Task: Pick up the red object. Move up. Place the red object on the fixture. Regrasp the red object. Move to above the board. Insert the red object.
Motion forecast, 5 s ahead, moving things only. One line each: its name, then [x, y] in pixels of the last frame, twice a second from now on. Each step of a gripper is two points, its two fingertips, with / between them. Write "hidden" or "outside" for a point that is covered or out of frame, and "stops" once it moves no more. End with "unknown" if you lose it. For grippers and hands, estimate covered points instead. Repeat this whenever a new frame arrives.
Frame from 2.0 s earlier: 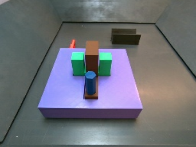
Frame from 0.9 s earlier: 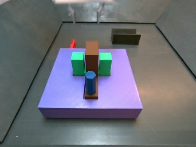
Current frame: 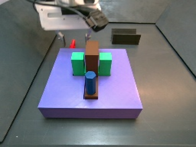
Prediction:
red stepped peg: [72, 46] [72, 46] [72, 46] [71, 46] [70, 46] [70, 46] [72, 45] [76, 42] [81, 40] [92, 38] [107, 36]
gripper: [86, 45]/[65, 46] [82, 51]/[62, 52] [82, 52]/[61, 53] [76, 53]/[67, 53] [74, 53]/[65, 54] [74, 53]/[65, 53] [73, 53]/[64, 53] [72, 42]/[63, 42] [80, 44]/[71, 44] [96, 41]/[87, 43] [112, 38]/[103, 41]

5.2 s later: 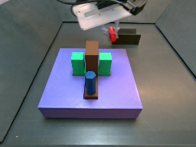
red stepped peg: [112, 35] [120, 29] [128, 22] [131, 20] [134, 18] [130, 18] [131, 17] [132, 14] [131, 20] [129, 27] [128, 28]
gripper: [117, 37]/[108, 40] [129, 27]/[120, 30] [134, 22]/[125, 26] [137, 17]/[129, 21] [139, 18]/[130, 22] [136, 19]/[126, 20] [135, 18]/[125, 18] [138, 14]/[128, 14] [139, 16]/[130, 16] [135, 26]/[126, 26] [132, 30]/[124, 30]

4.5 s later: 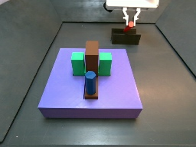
red stepped peg: [129, 27] [128, 28] [127, 30] stops
gripper: [135, 26]/[126, 26] [132, 30]/[124, 30] [138, 31]/[118, 30] [138, 29]/[119, 29] [144, 22]/[124, 22] [142, 19]/[122, 21] [134, 19]/[115, 19] [134, 17]/[115, 18] [136, 18]/[116, 20] [139, 21]/[120, 23] [139, 27]/[120, 31]

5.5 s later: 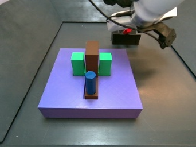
red stepped peg: [127, 31] [127, 31] [127, 31] [127, 31] [127, 31] [128, 31] [128, 31] [128, 31] [128, 31] [130, 24] [133, 0]
gripper: [138, 28]/[119, 31] [138, 28]/[119, 30] [137, 30]/[118, 30] [137, 30]/[118, 31] [138, 31]/[118, 32] [137, 31]/[118, 32] [131, 31]/[123, 32] [132, 31]/[124, 32] [132, 30]/[123, 31] [134, 26]/[125, 28] outside

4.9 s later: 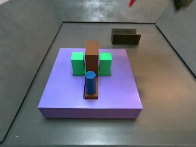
red stepped peg: [133, 0] hidden hidden hidden hidden [96, 1] [97, 8] [96, 20] [95, 31] [94, 40] [94, 46]
gripper: outside outside outside outside outside outside outside [99, 15]/[85, 14] [101, 28]/[88, 28] [99, 36]/[86, 35] [101, 42]/[89, 41]

